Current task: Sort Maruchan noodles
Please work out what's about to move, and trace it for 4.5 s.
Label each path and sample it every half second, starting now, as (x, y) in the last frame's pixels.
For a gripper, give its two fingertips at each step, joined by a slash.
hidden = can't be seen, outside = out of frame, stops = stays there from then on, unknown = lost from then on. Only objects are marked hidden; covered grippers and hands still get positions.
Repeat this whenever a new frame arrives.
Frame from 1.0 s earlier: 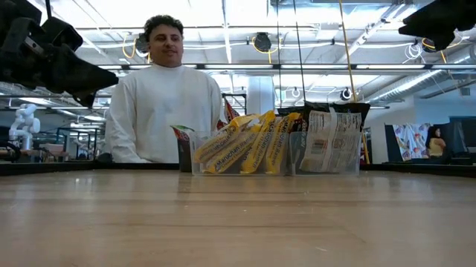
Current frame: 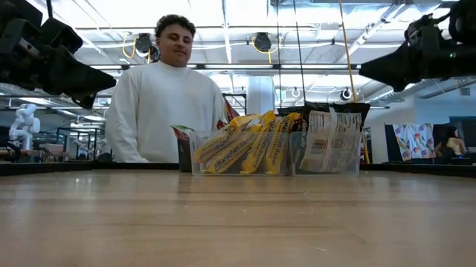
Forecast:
robot's right gripper: (362, 64)/(360, 70) (358, 83)/(357, 87) stops

